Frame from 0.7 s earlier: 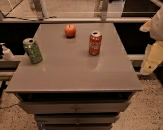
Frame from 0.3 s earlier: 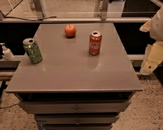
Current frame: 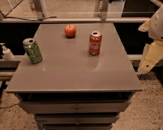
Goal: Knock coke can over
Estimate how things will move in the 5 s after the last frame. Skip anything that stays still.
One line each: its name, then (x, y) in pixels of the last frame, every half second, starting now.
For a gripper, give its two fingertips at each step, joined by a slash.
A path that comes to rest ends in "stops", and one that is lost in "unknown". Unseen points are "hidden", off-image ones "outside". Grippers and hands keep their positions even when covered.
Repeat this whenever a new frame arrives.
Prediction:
red Coca-Cola can: (95, 43) (95, 43) (95, 43) (95, 43) (90, 43) (88, 43) (88, 44) (88, 44) (83, 49) (75, 56) (69, 57)
robot gripper: (139, 29)/(140, 72) (131, 30)/(129, 65) (119, 34)/(115, 63) (104, 38)/(100, 63) (92, 36)/(88, 62) (89, 32)/(85, 60) (89, 31)/(85, 60) (89, 31)/(86, 60) (89, 32)/(87, 62) (90, 32)/(89, 63) (95, 29)/(93, 59)

